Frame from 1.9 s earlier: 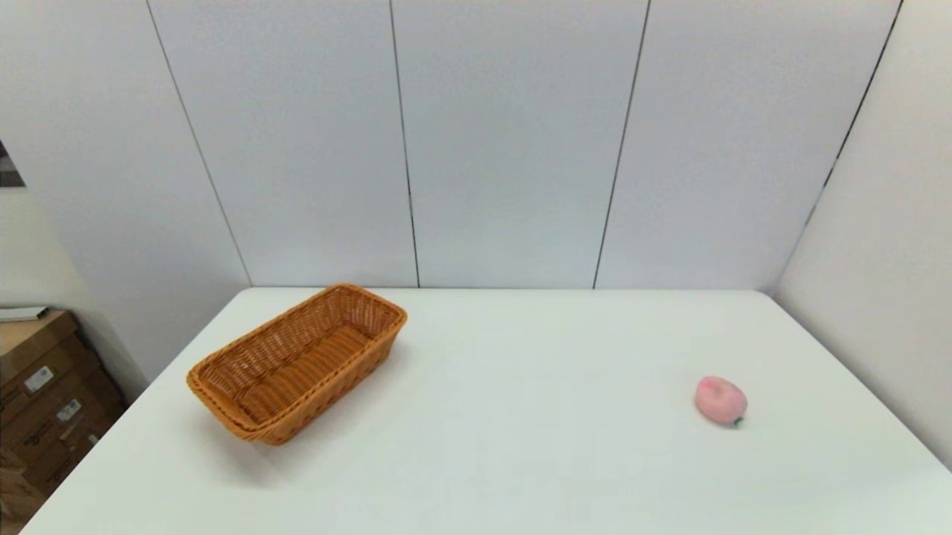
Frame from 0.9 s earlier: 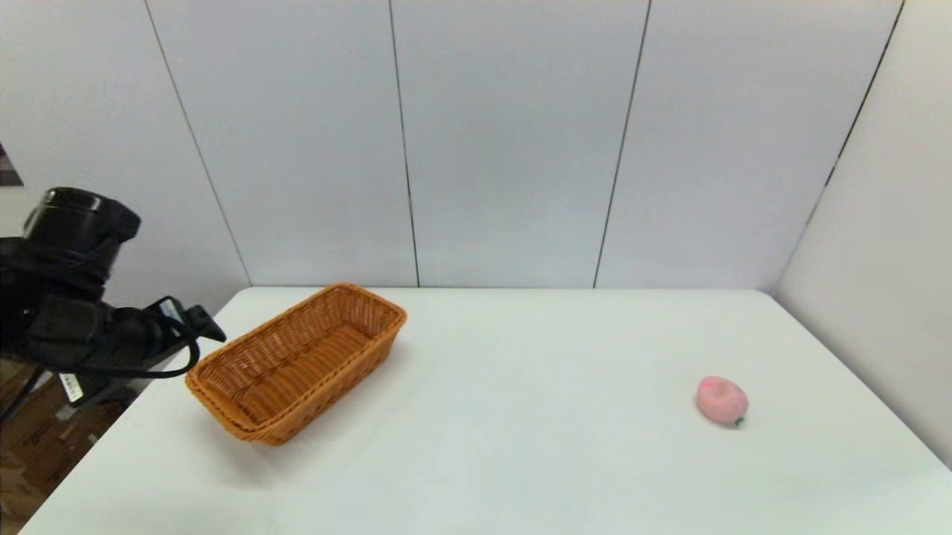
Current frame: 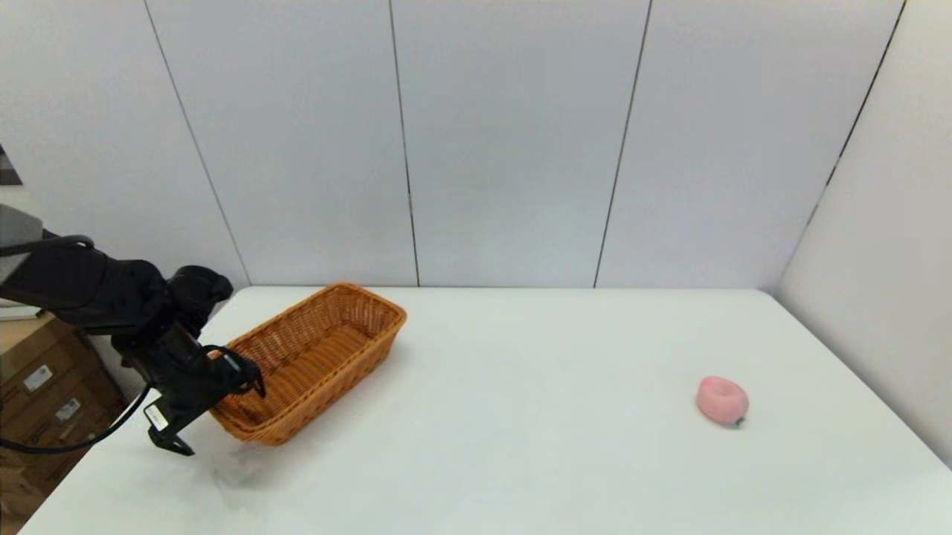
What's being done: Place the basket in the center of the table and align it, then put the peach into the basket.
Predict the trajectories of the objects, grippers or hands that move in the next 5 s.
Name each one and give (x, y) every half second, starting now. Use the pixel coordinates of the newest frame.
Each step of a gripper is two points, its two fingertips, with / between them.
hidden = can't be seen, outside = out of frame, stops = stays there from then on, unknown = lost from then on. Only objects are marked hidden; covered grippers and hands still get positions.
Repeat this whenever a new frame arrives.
brown wicker basket: (297, 363) (297, 363) (303, 363) (333, 342) (415, 366) (484, 399) (507, 434) (512, 449) stops
robot's left gripper: (185, 446)/(254, 393) (213, 443)/(248, 414) (235, 427)/(244, 420) (263, 401)/(271, 393) (312, 409)/(321, 403) (391, 426)/(400, 422) (401, 444)/(409, 442) (385, 438)/(428, 431) (284, 379)/(343, 361) (114, 403)/(197, 374) outside

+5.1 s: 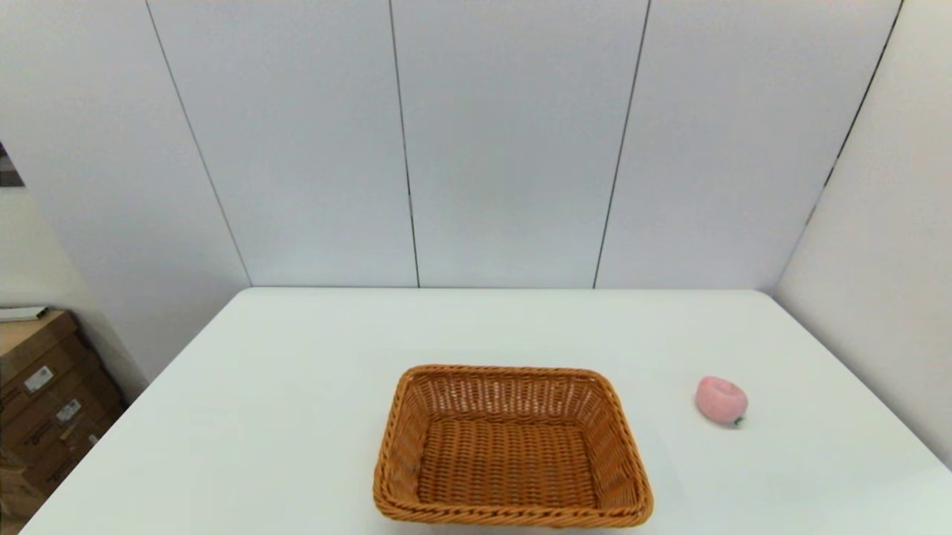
robot's right gripper: outside outside outside outside outside outside (900, 415)/outside (749, 369)/(839, 396) (714, 364)/(792, 389) (702, 385)/(775, 409) (710, 398)/(740, 408)

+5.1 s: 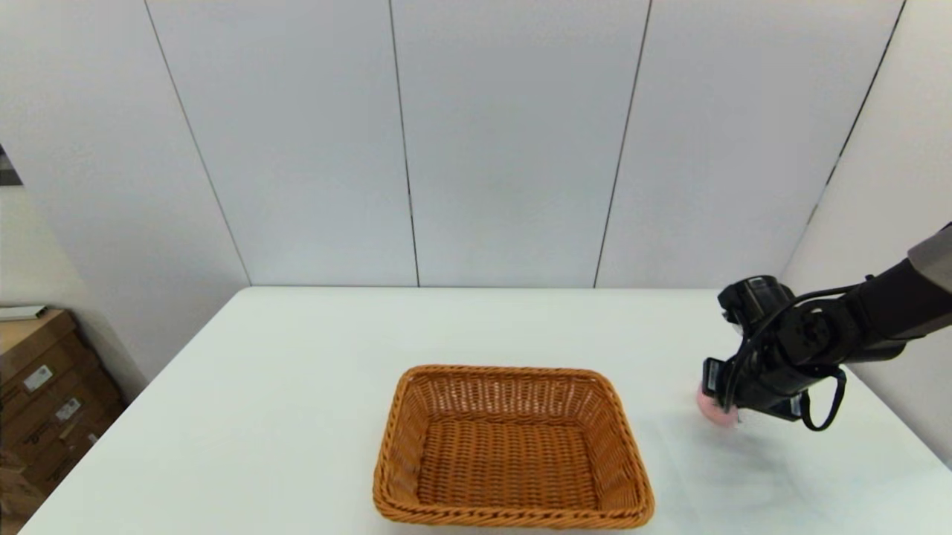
pink peach: (721, 400) (726, 375) (692, 367) (618, 388) (540, 420) (512, 468) stops
robot's right gripper: (723, 403)/(726, 404) (729, 382)/(732, 383) (713, 359)/(716, 359) (612, 386)/(615, 386) (527, 411)/(559, 410) (529, 390)/(585, 393) (648, 317)/(711, 337) (766, 312)/(832, 346) (799, 305)/(867, 343) (862, 340)/(932, 377) outside

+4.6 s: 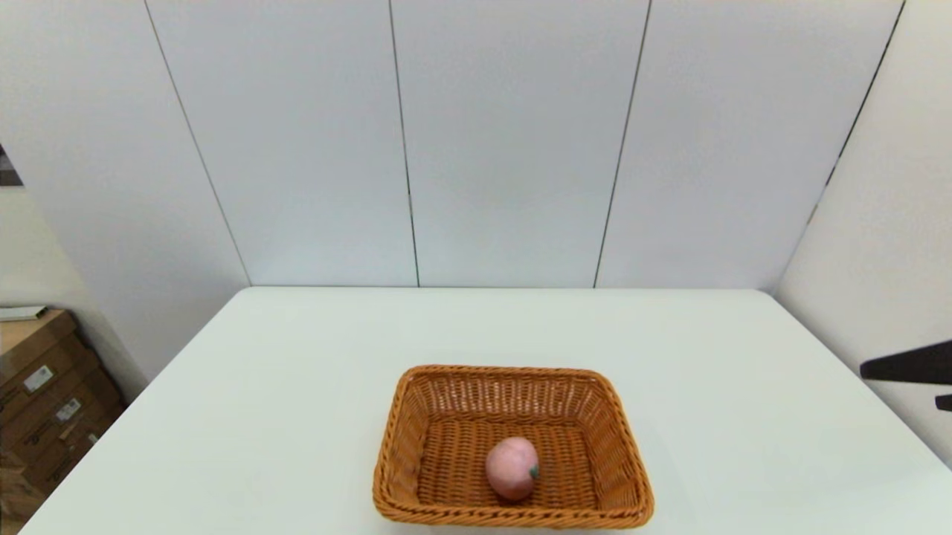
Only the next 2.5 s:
robot's right gripper: (879, 366)/(950, 398) outside outside outside stops

